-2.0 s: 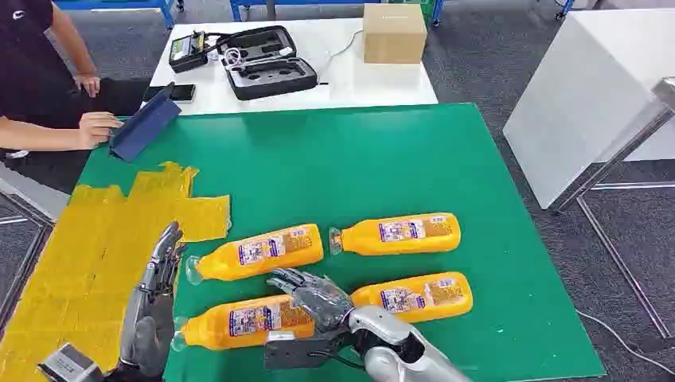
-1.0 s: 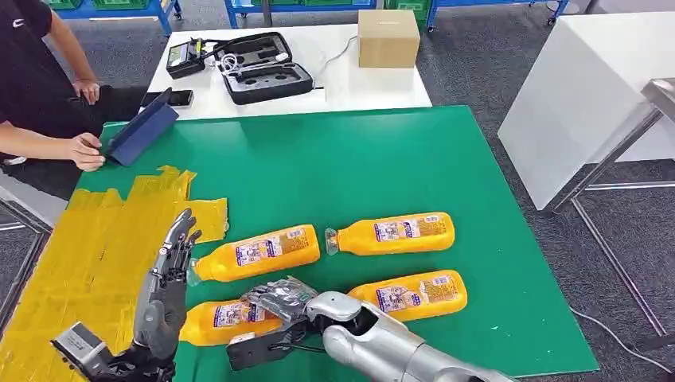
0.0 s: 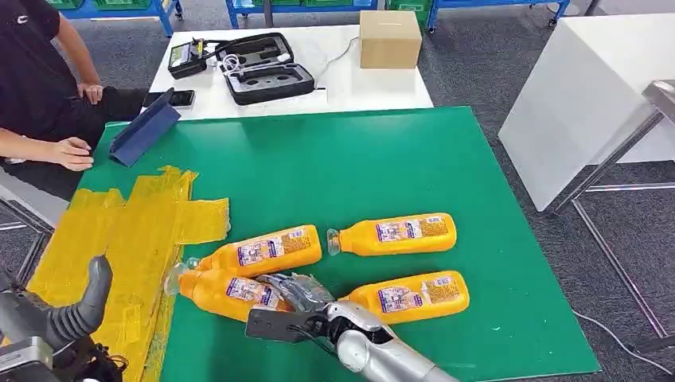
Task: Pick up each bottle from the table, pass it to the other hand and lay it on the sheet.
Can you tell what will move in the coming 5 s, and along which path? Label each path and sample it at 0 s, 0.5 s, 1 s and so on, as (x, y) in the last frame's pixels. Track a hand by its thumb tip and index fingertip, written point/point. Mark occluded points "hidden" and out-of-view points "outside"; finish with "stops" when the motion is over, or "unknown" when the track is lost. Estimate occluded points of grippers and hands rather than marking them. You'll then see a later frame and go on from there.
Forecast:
orange juice bottle: (241, 297) (241, 269) (242, 255) (219, 276) (189, 305) (172, 322) (174, 323) (176, 324) (167, 299) (142, 233) (162, 222)
left robot hand: (100, 259)/(2, 269) (138, 302)/(113, 266) (147, 335)/(148, 277) (153, 340)/(158, 277) (159, 339)/(167, 273) (167, 339)/(175, 274) (178, 338)/(181, 282) (189, 338)/(186, 290) (190, 311)/(187, 268) (179, 243)/(180, 202) (201, 232)/(205, 194)
right robot hand: (259, 322)/(257, 278) (273, 317)/(268, 252) (277, 309)/(273, 238) (260, 325)/(250, 255) (239, 348)/(219, 279) (228, 360)/(205, 289) (235, 356)/(216, 278) (241, 351)/(227, 266) (262, 331)/(252, 249) (305, 289)/(296, 223) (305, 274)/(298, 216)
human hand on the left: (90, 148)/(93, 159) (38, 139)/(42, 149) (32, 135)/(38, 147) (30, 138)/(36, 151) (26, 141)/(31, 157) (31, 144)/(37, 159) (50, 145)/(57, 156) (69, 146)/(77, 154) (81, 146)/(90, 151) stops
human hand on the right: (81, 96)/(94, 103) (79, 89)/(91, 97) (77, 87)/(90, 95) (75, 82)/(86, 93) (71, 77)/(81, 90) (71, 76)/(79, 89) (74, 80)/(82, 91) (76, 84)/(86, 93) (78, 87)/(88, 94) stops

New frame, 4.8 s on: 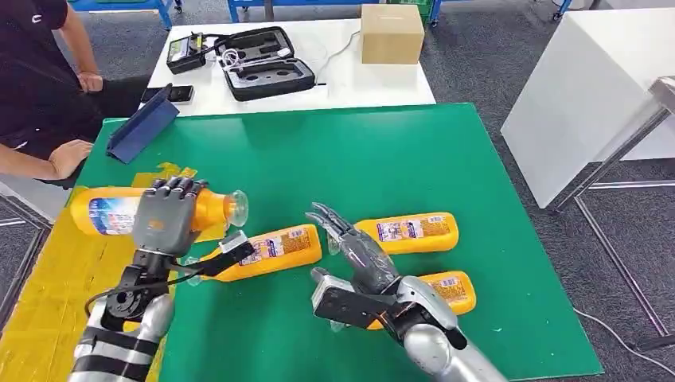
orange juice bottle: (156, 211) (171, 238) (163, 237) (167, 241) (112, 218) (86, 189) (145, 126) (189, 89) stops
orange juice bottle: (256, 253) (256, 261) (256, 267) (256, 268) (256, 273) (256, 279) (256, 282) (261, 283) (265, 280) (274, 248) (289, 217)
orange juice bottle: (395, 234) (395, 234) (395, 234) (395, 234) (395, 234) (395, 234) (395, 234) (395, 234) (397, 234) (406, 231) (412, 230)
left robot hand: (196, 222)/(200, 181) (208, 248)/(212, 212) (200, 247)/(200, 208) (224, 257)/(221, 208) (153, 242)/(197, 200) (123, 231)/(189, 189) (129, 220)/(199, 173) (135, 218)/(209, 166) (140, 218)/(212, 162) (154, 230)/(194, 165) (164, 261)/(166, 203)
right robot hand: (313, 272)/(306, 214) (293, 278)/(286, 219) (285, 278)/(277, 223) (276, 260)/(271, 214) (272, 246)/(272, 204) (276, 260)/(268, 209) (284, 287)/(262, 231) (289, 295)/(272, 246) (294, 292)/(285, 249) (297, 270)/(297, 229) (305, 256)/(311, 207)
human hand on the left: (82, 142)/(93, 147) (82, 144)/(92, 148) (86, 129)/(95, 141) (124, 190)/(117, 203) (79, 188)/(67, 202) (83, 168)/(76, 191) (145, 110)/(152, 135) (158, 75)/(158, 62) (127, 95)/(130, 84) (139, 95)/(149, 100) (154, 80)/(162, 89)

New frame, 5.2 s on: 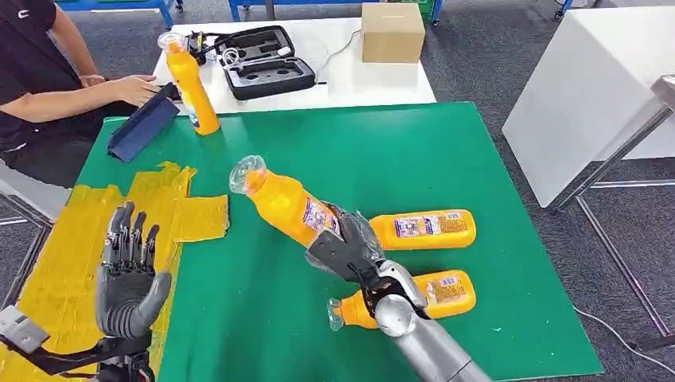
orange juice bottle: (295, 209) (259, 233) (223, 256) (198, 294) (188, 316) (188, 316) (187, 317) (186, 318) (186, 319) (145, 311) (138, 315)
left robot hand: (166, 275)/(156, 226) (195, 293)/(178, 227) (225, 311)/(200, 228) (234, 318)/(221, 251) (229, 333)/(222, 261) (227, 333)/(227, 269) (226, 333)/(229, 281) (226, 333)/(226, 284) (225, 332)/(223, 287) (179, 325)/(179, 282) (165, 328)/(168, 284)
right robot hand: (309, 256)/(316, 202) (287, 275)/(286, 218) (265, 294)/(255, 234) (249, 321)/(229, 264) (243, 339)/(220, 281) (243, 339)/(219, 281) (242, 339)/(219, 280) (241, 340)/(221, 280) (241, 341)/(224, 281) (324, 341)/(322, 265) (370, 344)/(374, 261)
human hand on the left: (154, 78)/(160, 89) (136, 90)/(144, 98) (118, 101)/(128, 108) (84, 141)/(93, 147) (80, 146)/(90, 151) (81, 146)/(91, 150) (92, 136)/(102, 140) (119, 111)/(129, 117) (146, 87)/(156, 93) (160, 77)/(170, 83) (165, 72)/(174, 79)

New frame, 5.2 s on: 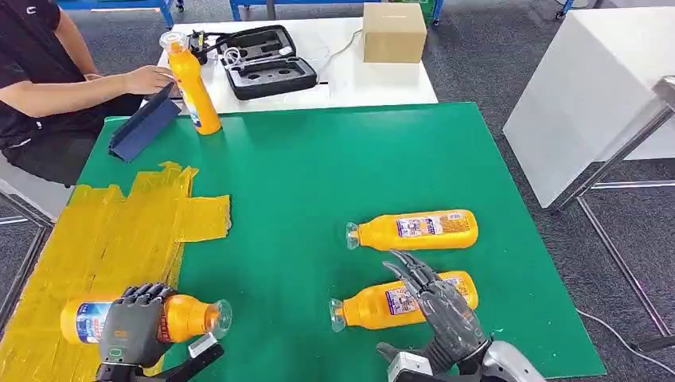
orange juice bottle: (143, 320) (159, 317) (167, 312) (169, 310) (169, 310) (169, 310) (169, 310) (165, 309) (107, 230) (86, 185) (98, 140)
orange juice bottle: (404, 300) (404, 300) (404, 300) (404, 300) (404, 300) (395, 287) (388, 281) (367, 261) (325, 226) (286, 236) (249, 262)
left robot hand: (169, 332)/(172, 287) (186, 332)/(189, 286) (207, 334)/(199, 273) (187, 332)/(199, 260) (157, 329)/(196, 248) (160, 324)/(202, 240) (145, 313)/(197, 238) (145, 324)/(194, 257) (192, 328)/(205, 258) (212, 318)/(209, 247) (218, 307)/(213, 239)
right robot hand: (378, 346)/(383, 263) (403, 339)/(398, 261) (421, 325)/(417, 257) (423, 321)/(420, 259) (422, 320)/(419, 263) (409, 312)/(405, 261) (402, 309)/(398, 262) (384, 299)/(377, 243) (351, 267)/(341, 205) (321, 271)/(306, 213) (293, 291)/(273, 235)
human hand on the left: (164, 71)/(174, 78) (170, 73)/(178, 81) (166, 76)/(174, 83) (159, 79)/(165, 86) (153, 81)/(156, 90) (145, 83)/(150, 91) (117, 154)/(123, 165) (128, 255)/(117, 286) (83, 207)/(72, 232) (73, 168)/(70, 188) (94, 130)/(101, 146)

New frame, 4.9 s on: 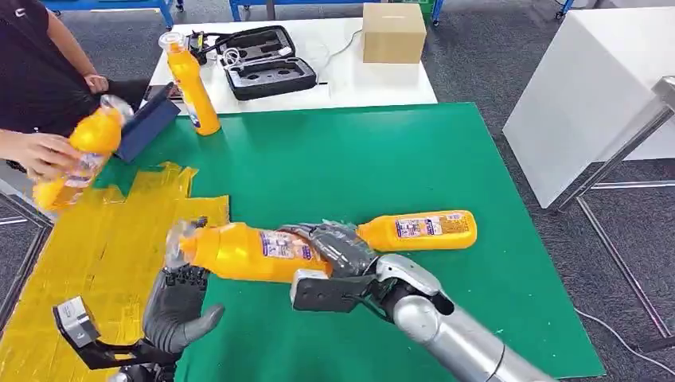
orange juice bottle: (80, 158) (146, 103) (173, 106) stops
orange juice bottle: (256, 253) (226, 284) (206, 293) (194, 285) (193, 285) (195, 286) (195, 286) (206, 290) (211, 286) (194, 289) (186, 286)
left robot hand: (221, 308)/(210, 238) (211, 308)/(221, 241) (207, 317)/(225, 243) (219, 310)/(232, 244) (224, 309)/(231, 251) (226, 309)/(229, 259) (228, 310)/(229, 261) (238, 315)/(236, 263) (227, 309)/(220, 258) (207, 307)/(213, 264) (203, 303)/(206, 256)
right robot hand: (298, 283)/(280, 228) (277, 312)/(252, 255) (262, 323)/(232, 266) (249, 322)/(226, 262) (246, 323)/(225, 256) (245, 324)/(226, 249) (246, 325)/(229, 247) (252, 313)/(239, 244) (332, 247)/(323, 198) (374, 245)/(372, 192) (387, 265)/(394, 207)
human hand on the left: (76, 146)/(80, 163) (144, 102)/(157, 115) (177, 108)/(196, 122) (151, 88)/(159, 99) (143, 83)/(151, 94) (141, 81)/(149, 93) (131, 76)/(144, 89) (129, 94)/(134, 106) (128, 100)/(132, 111) (119, 104)/(123, 113) (78, 120)/(86, 129)

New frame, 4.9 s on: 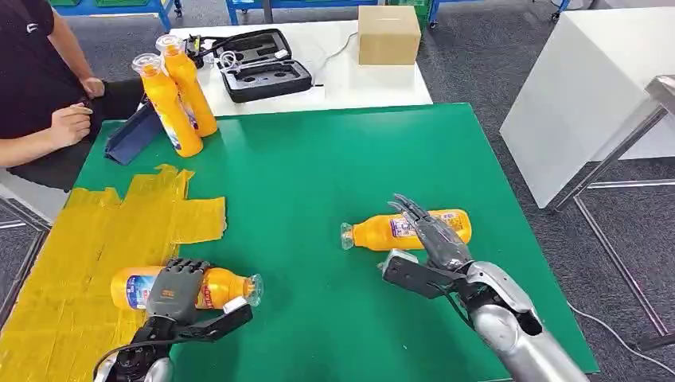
orange juice bottle: (185, 288) (189, 276) (192, 266) (151, 253) (77, 223) (95, 149) (136, 123) (146, 120) (146, 120) (143, 128) (142, 129)
orange juice bottle: (412, 230) (412, 230) (412, 230) (412, 230) (412, 230) (412, 230) (382, 228) (368, 228) (366, 226) (355, 230) (352, 231)
left robot hand: (204, 304)/(208, 263) (203, 300)/(203, 242) (204, 299)/(206, 241) (178, 290)/(204, 216) (176, 290)/(201, 211) (177, 290)/(203, 211) (202, 293)/(209, 206) (229, 295)/(210, 203) (234, 289)/(211, 198) (239, 286)/(218, 192) (240, 281)/(218, 185)
right robot hand: (380, 264)/(388, 203) (406, 268)/(409, 218) (412, 267)/(416, 221) (441, 262)/(450, 209) (447, 264)/(451, 207) (443, 263)/(446, 207) (414, 254)/(410, 204) (401, 254)/(394, 203) (399, 252)/(392, 199) (384, 251)/(380, 207) (379, 252)/(377, 209)
human hand on the left: (83, 104)/(91, 112) (93, 175)/(94, 193) (155, 240)/(138, 266) (116, 224)/(97, 256) (95, 199)/(74, 223) (83, 145)/(100, 164) (129, 123)/(147, 138) (89, 46)/(100, 56) (82, 63)/(82, 87) (49, 126)/(56, 136) (27, 128)/(33, 135)
human hand on the right: (82, 90)/(93, 98) (87, 89)/(100, 99) (86, 89)/(99, 98) (88, 88)/(100, 98) (88, 88)/(99, 96) (88, 88)/(99, 95) (88, 87)/(99, 95) (93, 88)/(102, 97) (57, 13)/(44, 2) (47, 26)/(36, 13) (53, 36)/(42, 22)

